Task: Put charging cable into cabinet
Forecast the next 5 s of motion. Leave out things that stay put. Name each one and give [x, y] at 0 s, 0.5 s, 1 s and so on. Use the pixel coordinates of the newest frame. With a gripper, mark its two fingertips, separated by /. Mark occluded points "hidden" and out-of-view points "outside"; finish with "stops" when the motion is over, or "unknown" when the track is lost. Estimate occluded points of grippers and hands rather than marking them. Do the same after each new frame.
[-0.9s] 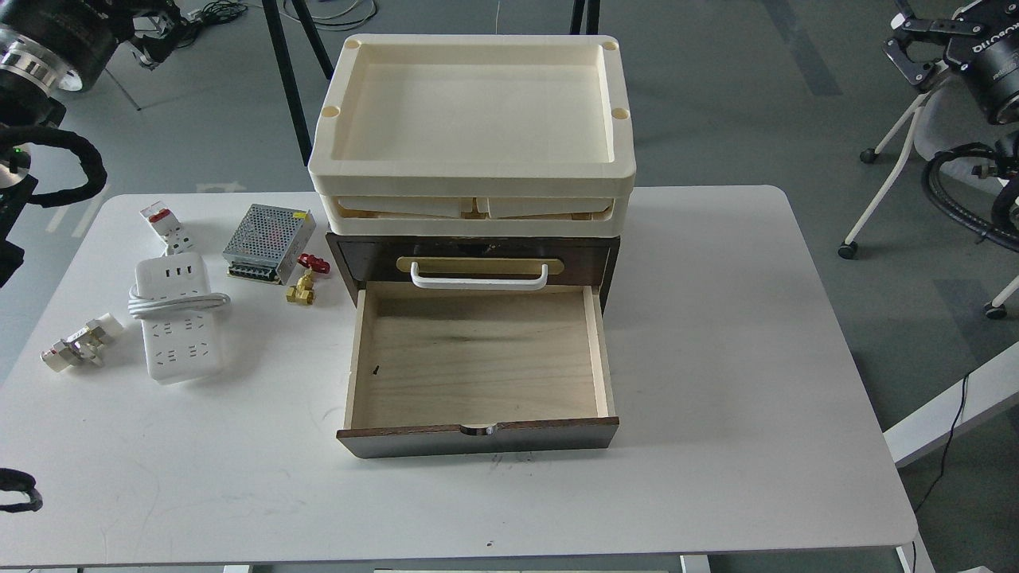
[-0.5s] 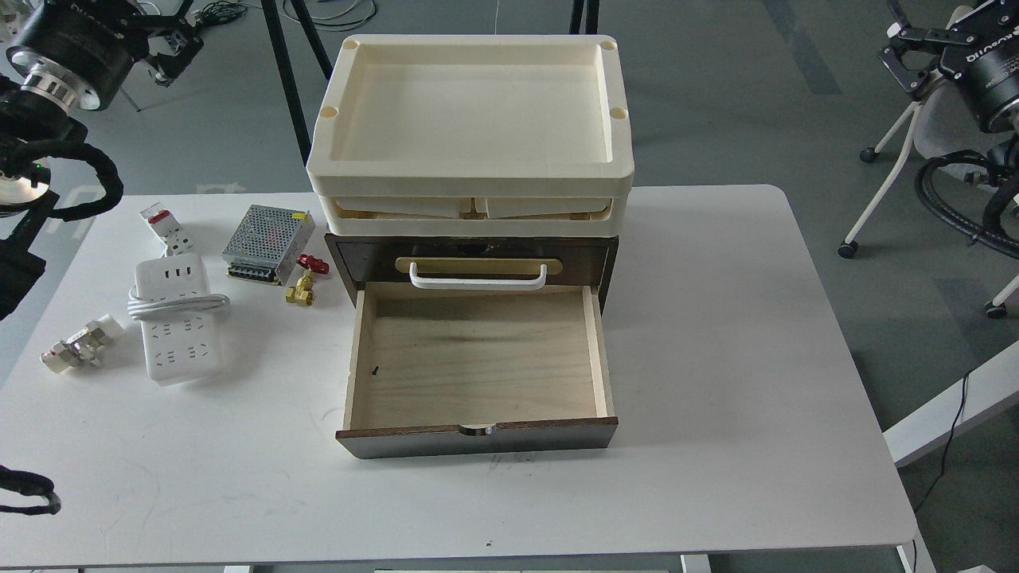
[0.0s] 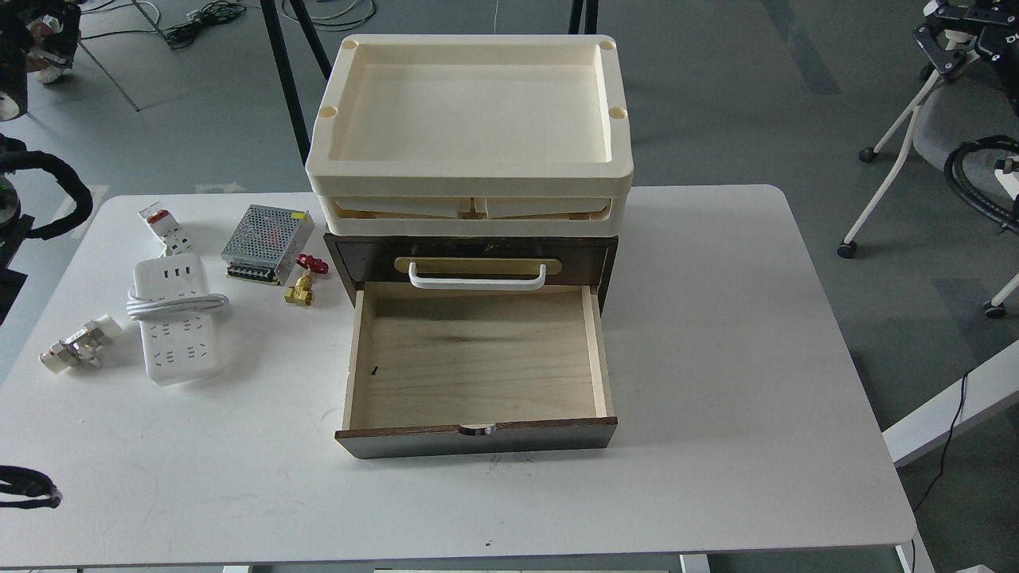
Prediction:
white power strip with coiled cable: [177, 317] [177, 317] [177, 317] [177, 317] [177, 317] [177, 317] [178, 317] [184, 314] [186, 313] [186, 312] [167, 286]
robot's left gripper: outside outside [195, 85]/[161, 110] [198, 269]/[144, 237] [180, 305]/[128, 263] [194, 313]/[149, 275] [178, 310]/[142, 277] [185, 298]/[155, 272] [183, 304]/[160, 282] [175, 303]/[166, 294] [169, 278]/[169, 278]
robot's right gripper: outside outside outside/[990, 27] outside/[1001, 55] outside/[984, 82] outside/[986, 95] outside/[988, 103] outside/[986, 112] outside/[988, 114] outside/[996, 117] outside/[1000, 120]

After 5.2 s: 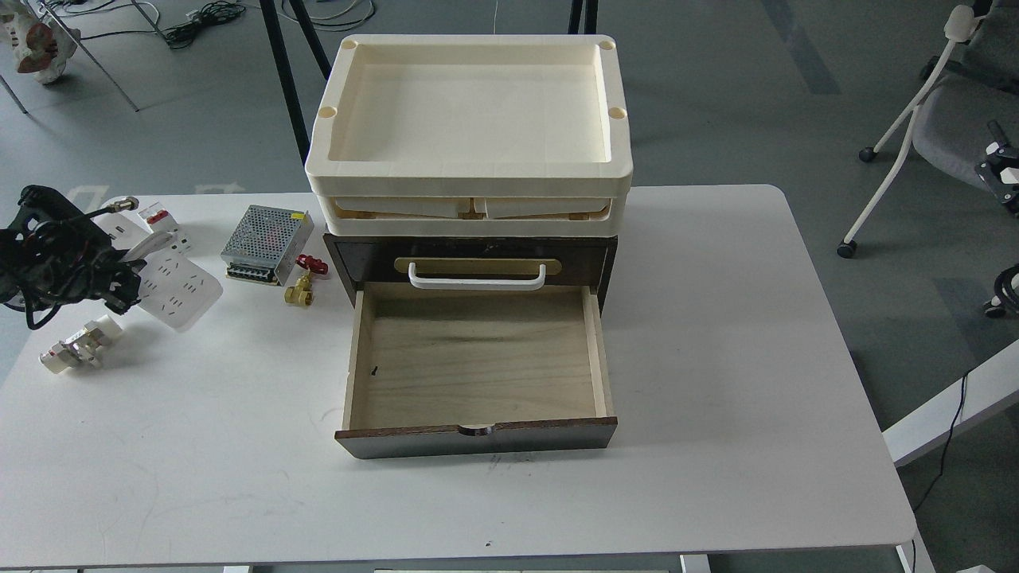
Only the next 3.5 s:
white power strip with coiled cable: [156, 271] [113, 304] [292, 331] [447, 338] [450, 338] [443, 347] [475, 362] [511, 376]
robot's left gripper: [133, 256]/[133, 256] [79, 286]/[79, 286] [254, 361]/[254, 361] [433, 326]/[433, 326] [416, 321]/[416, 321] [409, 336]/[404, 338] [411, 319]/[394, 328] [290, 231]/[286, 273]
robot's right gripper: outside/[1001, 120] outside/[1008, 121] outside/[1008, 141] outside outside outside outside outside

